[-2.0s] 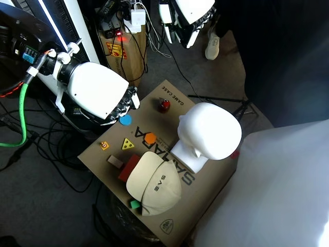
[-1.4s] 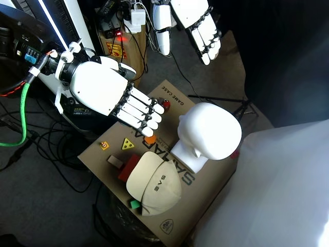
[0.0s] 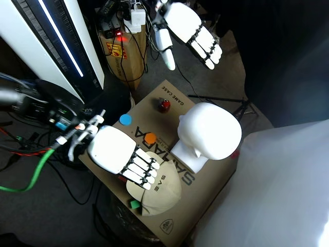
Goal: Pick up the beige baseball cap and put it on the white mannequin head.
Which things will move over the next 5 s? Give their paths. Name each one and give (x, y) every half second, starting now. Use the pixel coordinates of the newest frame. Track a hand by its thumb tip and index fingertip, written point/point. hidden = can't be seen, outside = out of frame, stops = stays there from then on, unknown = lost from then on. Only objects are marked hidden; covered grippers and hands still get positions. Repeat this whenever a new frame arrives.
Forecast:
beige baseball cap: (154, 184) (154, 184) (154, 184) (154, 184) (154, 184) (154, 184) (154, 184) (154, 184) (160, 187) (173, 197) (186, 206)
left robot hand: (133, 150)/(157, 166) (133, 164)/(151, 177) (142, 166)/(164, 172) (143, 168)/(163, 174) (143, 170)/(163, 176) (144, 172)/(161, 179) (144, 175)/(158, 181) (146, 177)/(156, 183) (152, 180)/(162, 185) (167, 185)/(181, 188) (181, 190)/(200, 191)
right robot hand: (172, 69)/(212, 68) (174, 75)/(214, 75) (170, 76)/(210, 78) (169, 77)/(209, 79) (168, 77)/(208, 80) (168, 78)/(207, 81) (168, 83)/(206, 89) (171, 88)/(208, 93) (173, 90)/(210, 95) (174, 90)/(212, 94) (176, 90)/(213, 94)

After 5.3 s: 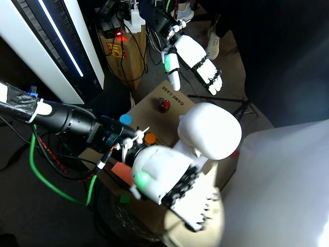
beige baseball cap: (194, 212) (248, 174) (262, 148) (252, 135) (236, 130) (221, 126) (212, 123) (209, 121) (209, 120) (206, 120) (204, 120)
left robot hand: (190, 193)/(212, 193) (240, 139)/(264, 133) (251, 110)/(273, 102) (242, 102)/(261, 94) (221, 98)/(236, 91) (204, 95)/(217, 91) (193, 93)/(204, 89) (188, 93)/(198, 87) (187, 94)/(199, 90) (179, 97)/(192, 94) (172, 99)/(188, 100)
right robot hand: (177, 90)/(214, 94) (178, 89)/(215, 93) (177, 88)/(215, 92) (176, 86)/(214, 90) (176, 81)/(214, 86) (176, 76)/(211, 82) (180, 74)/(217, 78) (189, 72)/(223, 74) (191, 72)/(226, 71) (190, 75)/(225, 76) (185, 80)/(221, 82)

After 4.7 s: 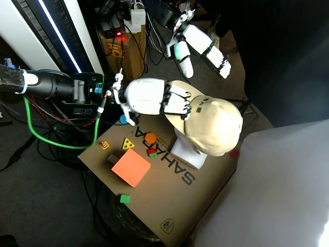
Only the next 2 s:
left robot hand: (176, 98)/(189, 96) (170, 99)/(187, 103) (159, 89)/(187, 96) (133, 90)/(159, 118) (126, 98)/(144, 116)
right robot hand: (189, 77)/(225, 78) (183, 83)/(218, 85) (180, 84)/(217, 86) (191, 85)/(222, 88) (196, 71)/(216, 70)

